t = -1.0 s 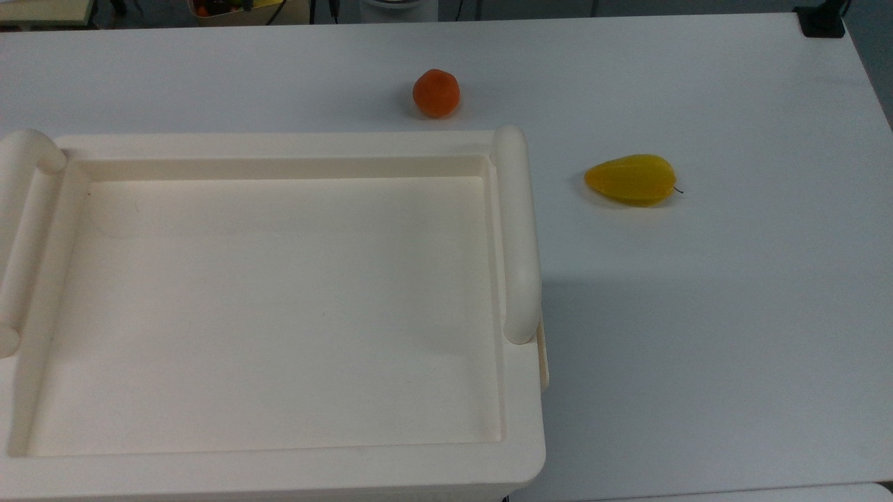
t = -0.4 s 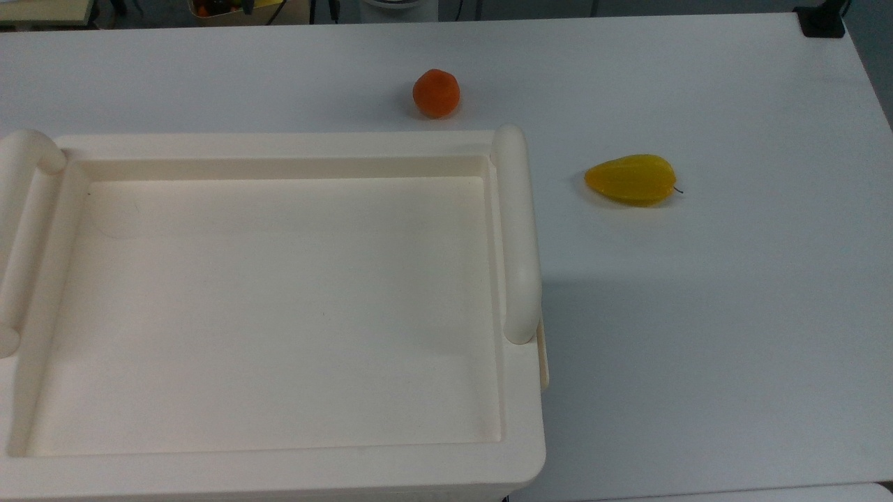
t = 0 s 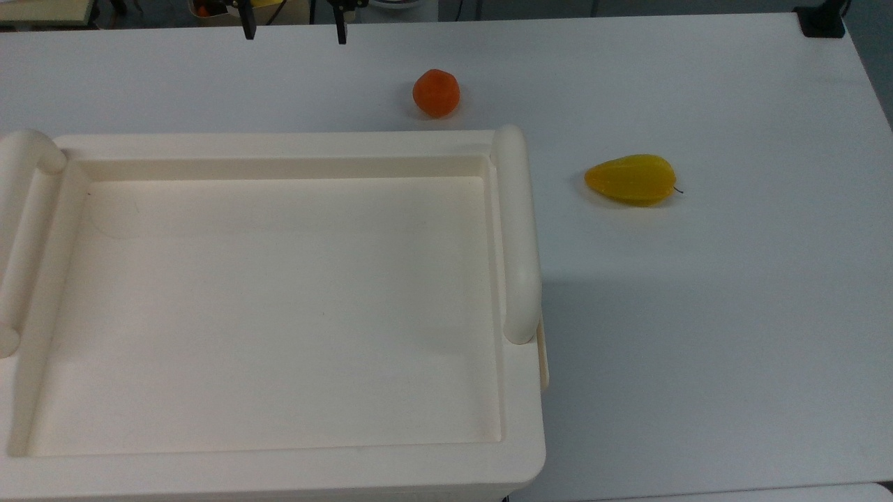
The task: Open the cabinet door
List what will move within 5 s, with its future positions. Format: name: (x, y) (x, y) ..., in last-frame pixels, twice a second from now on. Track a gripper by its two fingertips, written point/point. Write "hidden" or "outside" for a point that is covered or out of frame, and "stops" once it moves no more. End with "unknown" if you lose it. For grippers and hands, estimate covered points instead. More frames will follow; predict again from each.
gripper: (258, 34)/(341, 38) (334, 93)/(422, 90) (380, 178)/(468, 179) (392, 199)/(463, 201) (398, 200)/(457, 201) (415, 199)/(458, 200) (415, 198)/(459, 200) (414, 198)/(464, 199) (422, 200)/(459, 201) (433, 201)/(447, 201) (433, 192)/(447, 192)

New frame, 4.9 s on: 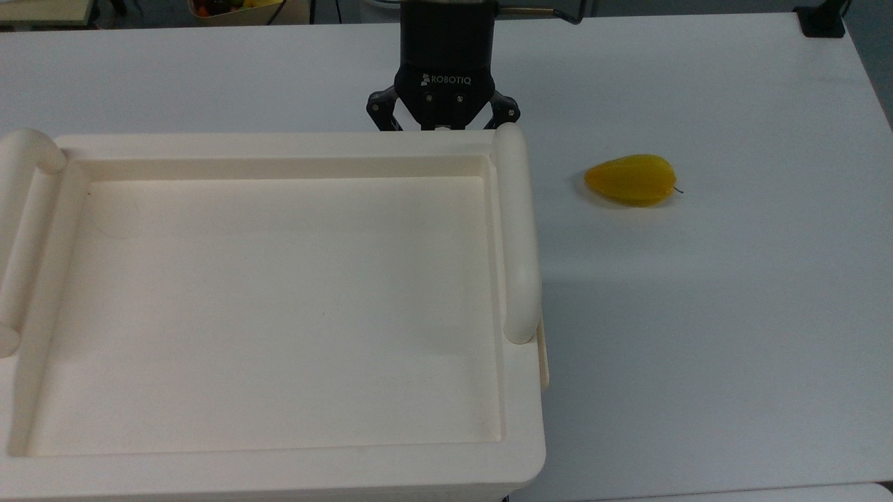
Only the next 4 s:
cream cabinet door: hidden (321, 176) (316, 164) (311, 153) (307, 146) (297, 133) (244, 108) (187, 99) (141, 98)
gripper: (433, 198)/(447, 199) (429, 167)/(444, 168) (404, 98)/(473, 103) (394, 42)/(475, 48) (407, 81)/(499, 85) (386, 89)/(481, 97) (305, 34)/(394, 44) (297, 28)/(383, 35) (298, 42)/(376, 48)

